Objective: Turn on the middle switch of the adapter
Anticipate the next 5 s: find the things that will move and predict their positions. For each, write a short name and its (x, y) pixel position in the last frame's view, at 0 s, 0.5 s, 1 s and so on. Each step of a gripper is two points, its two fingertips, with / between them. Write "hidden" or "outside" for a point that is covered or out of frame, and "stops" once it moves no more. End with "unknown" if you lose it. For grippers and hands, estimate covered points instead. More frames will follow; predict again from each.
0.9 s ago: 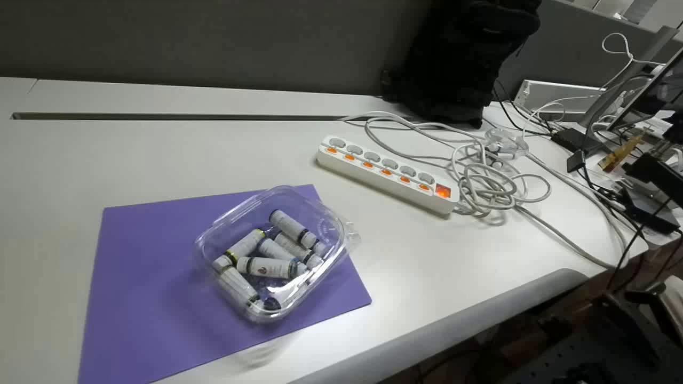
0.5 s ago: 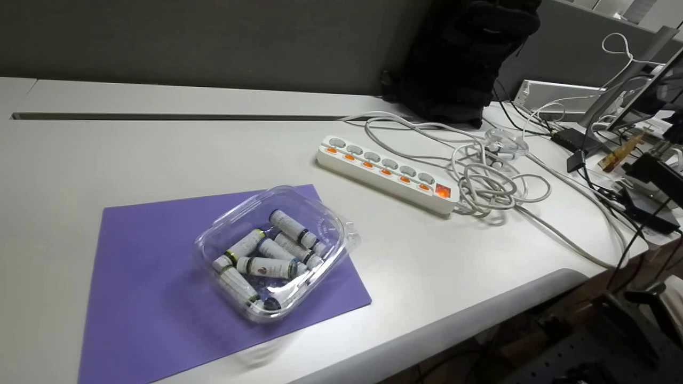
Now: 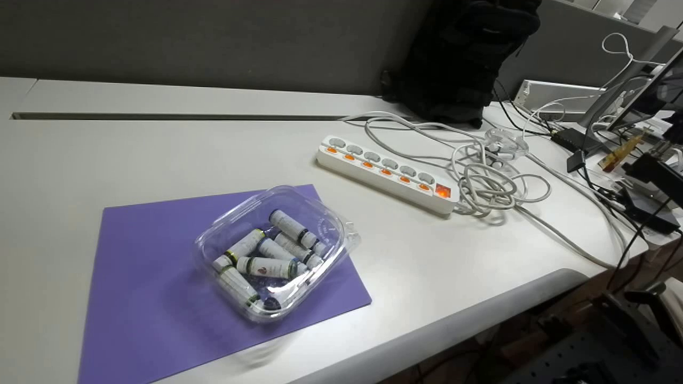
black robot gripper: outside (627, 17)/(640, 38) (516, 137)/(544, 130) (462, 169)/(502, 166) (451, 183)/(494, 182) (448, 182)/(491, 181) (429, 177)/(463, 178) (411, 170)/(429, 172) (401, 165)/(406, 166) (396, 165)/(400, 166) (388, 163)/(391, 164)

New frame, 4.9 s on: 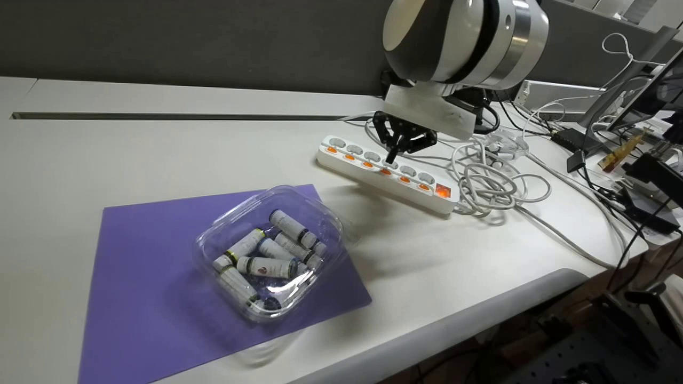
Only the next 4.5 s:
black robot gripper: (387, 162)/(391, 163) (389, 170)/(392, 171) (386, 173)/(390, 174) (382, 172)/(386, 173) (381, 172)/(385, 173) (382, 172)/(385, 173) (382, 172)/(385, 172) (381, 173)/(384, 172) (379, 174)/(382, 172) (385, 180)/(386, 177)

